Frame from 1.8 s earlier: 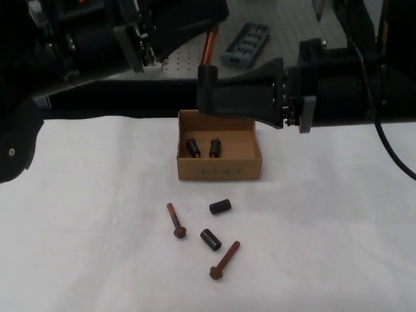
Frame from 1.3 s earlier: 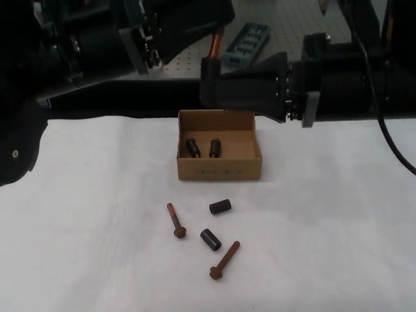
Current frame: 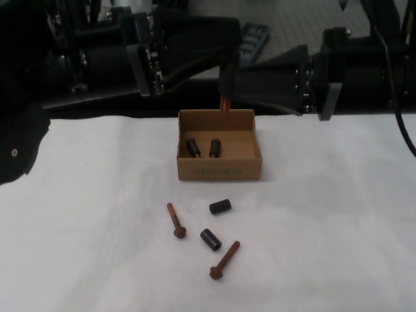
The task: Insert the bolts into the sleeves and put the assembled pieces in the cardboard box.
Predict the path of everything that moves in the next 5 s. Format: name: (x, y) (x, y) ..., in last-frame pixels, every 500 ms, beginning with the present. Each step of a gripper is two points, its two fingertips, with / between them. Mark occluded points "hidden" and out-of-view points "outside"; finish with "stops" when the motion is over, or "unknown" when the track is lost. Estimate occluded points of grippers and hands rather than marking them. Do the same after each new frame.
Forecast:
rusty flange bolt: (229, 73) (231, 75) (227, 88) (217, 115) (224, 131) (227, 143) (224, 148) stops
black cylindrical sleeve: (228, 75) (231, 71) (228, 80) (217, 110) (224, 127) (226, 140) (223, 146) stops
left gripper: (237, 34)/(231, 31) (186, 18)/(180, 20) (132, 34)/(125, 36) (73, 98)/(65, 92) (48, 123)/(40, 114) (48, 123)/(40, 114) (39, 120)/(31, 111) (34, 118)/(27, 109) (36, 123)/(28, 114) (36, 130)/(28, 121) (36, 133)/(28, 123)
right gripper: (223, 84)/(228, 77) (225, 81)/(230, 73) (223, 89)/(226, 82) (215, 117)/(215, 109) (224, 133)/(221, 126) (241, 142)/(228, 137) (265, 118)/(244, 114) (310, 66)/(285, 64) (349, 214)/(385, 183) (370, 224)/(396, 200) (338, 206)/(351, 179)

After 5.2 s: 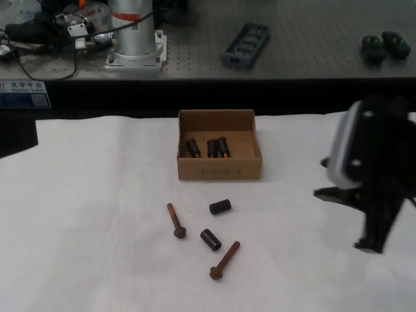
rusty flange bolt: (225, 261) (225, 261) (225, 261) (225, 261) (225, 261) (225, 262) (226, 263) (227, 264) (226, 263) (232, 245) (238, 225)
left gripper: (36, 133)/(28, 123) (36, 141)/(8, 131) (36, 157)/(4, 143) (36, 168)/(3, 151) (36, 168)/(3, 151) (36, 168)/(3, 151) (36, 168)/(3, 151) (36, 168)/(3, 151) (36, 168)/(3, 151) (39, 174)/(5, 159) (41, 180)/(7, 166)
right gripper: (316, 194)/(323, 162) (260, 224)/(254, 202) (233, 258)/(222, 238) (224, 278)/(211, 258) (228, 276)/(216, 257) (225, 275)/(215, 258) (223, 272)/(216, 261) (222, 271)/(216, 262) (222, 270)/(216, 262) (227, 250)/(225, 242) (232, 228)/(235, 220)

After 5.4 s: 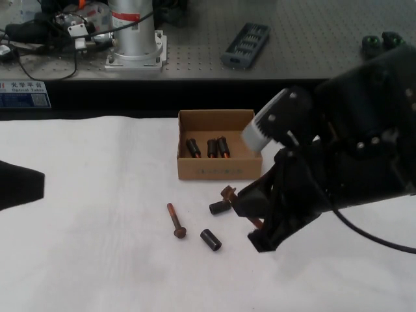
rusty flange bolt: (243, 208) (251, 202) (280, 189) (311, 172) (334, 161) (333, 161) (331, 162) (330, 162) (330, 162) (331, 161) (311, 134)
black cylindrical sleeve: (211, 240) (211, 240) (211, 240) (211, 240) (211, 240) (211, 240) (211, 240) hidden hidden hidden (216, 209)
left gripper: (44, 186)/(9, 173) (107, 211)/(79, 190) (164, 227)/(164, 210) (182, 232)/(206, 215) (182, 236)/(225, 209) (184, 250)/(227, 220) (188, 258)/(229, 226) (194, 261)/(232, 227) (208, 260)/(232, 239) (210, 261)/(221, 253) (212, 236)/(213, 228)
right gripper: (237, 209)/(243, 201) (244, 202)/(251, 194) (272, 184)/(279, 177) (302, 165)/(309, 159) (326, 153)/(332, 147) (325, 154)/(331, 147) (323, 155)/(329, 148) (322, 155)/(328, 149) (322, 155)/(328, 149) (323, 153)/(329, 147) (304, 126)/(309, 120)

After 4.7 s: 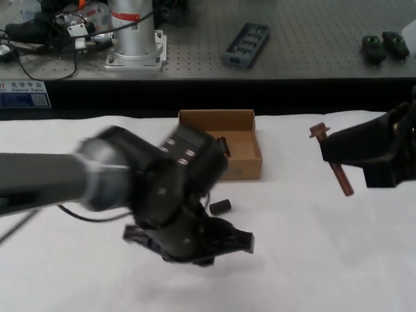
rusty flange bolt: (332, 159) (297, 117) (250, 55) (239, 61) (228, 66) (220, 70) (222, 69) (223, 64) stops
black cylindrical sleeve: hidden (216, 209) (202, 162) (206, 152) (211, 141) (216, 127) (216, 118) (211, 130) (212, 123) stops
left gripper: (200, 262)/(211, 256) (219, 219)/(214, 209) (204, 170)/(200, 161) (209, 160)/(205, 151) (214, 150)/(210, 141) (218, 136)/(214, 127) (218, 127)/(214, 119) (214, 138)/(210, 129) (216, 131)/(211, 122) stops
right gripper: (324, 151)/(330, 145) (291, 109)/(296, 103) (248, 44)/(253, 38) (237, 49)/(242, 43) (225, 54)/(231, 48) (217, 58)/(222, 51) (218, 56)/(223, 50) (220, 51)/(225, 45) stops

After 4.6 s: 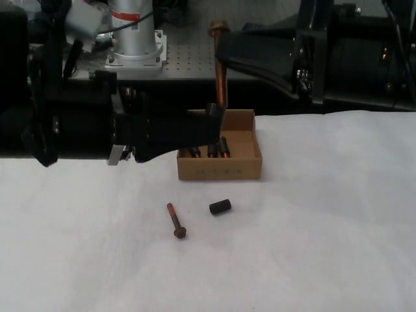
rusty flange bolt: (221, 63) (221, 63) (221, 63) (221, 63) (221, 62) (221, 72) (221, 84) (222, 93) (222, 96) (219, 114) (201, 103)
black cylindrical sleeve: (213, 123) (215, 125) (216, 126) (217, 122) (219, 117) (219, 114) (220, 113) (221, 112) (221, 112) (221, 102) (202, 95)
left gripper: (216, 131)/(213, 122) (218, 132)/(214, 124) (220, 134)/(216, 125) (221, 129)/(217, 121) (223, 123)/(218, 116) (224, 121)/(219, 113) (225, 119)/(220, 111) (226, 118)/(221, 111) (226, 119)/(221, 111) (226, 109)/(221, 101) (207, 100)/(202, 93)
right gripper: (218, 49)/(222, 44) (218, 49)/(222, 44) (218, 49)/(222, 44) (218, 49)/(222, 44) (218, 49)/(222, 44) (221, 59)/(223, 54) (226, 71)/(224, 66) (227, 78)/(226, 73) (220, 79)/(230, 73) (219, 102)/(232, 96) (294, 145)/(316, 137)

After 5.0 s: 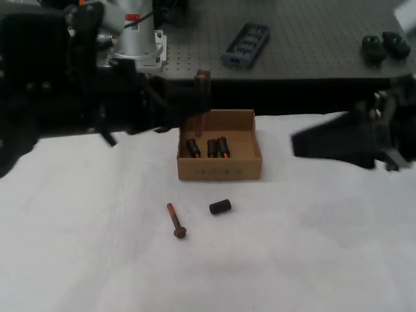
rusty flange bolt: (224, 148) (224, 148) (223, 148) (218, 148) (200, 150) stops
black cylindrical sleeve: (223, 146) (223, 146) (223, 146) (218, 146) (200, 147) stops
rusty flange bolt: (201, 103) (218, 118) (225, 128) (219, 144) (213, 150) stops
black cylindrical sleeve: (202, 95) (219, 112) (226, 123) (220, 141) (213, 149) stops
bolt with black sleeve: (212, 150) (212, 150) (212, 150) (206, 150) (188, 150) stops
bolt with black sleeve: (193, 149) (193, 149) (193, 149) (191, 150) (183, 152) stops
left gripper: (207, 100)/(202, 93) (224, 116)/(218, 110) (227, 128)/(227, 120) (216, 143)/(233, 125) (209, 125)/(226, 110) (175, 143)/(188, 125) (126, 204)/(137, 185) (104, 236)/(114, 214) (108, 225)/(115, 205) (113, 212)/(115, 198) (119, 200)/(114, 190)
right gripper: (294, 145)/(316, 137) (353, 168)/(373, 162) (376, 177)/(395, 172) (376, 177)/(395, 172) (378, 176)/(397, 171) (385, 174)/(404, 169) (388, 173)/(407, 168) (376, 170)/(396, 165) (338, 180)/(351, 170) (287, 200)/(289, 182) (237, 220)/(228, 195)

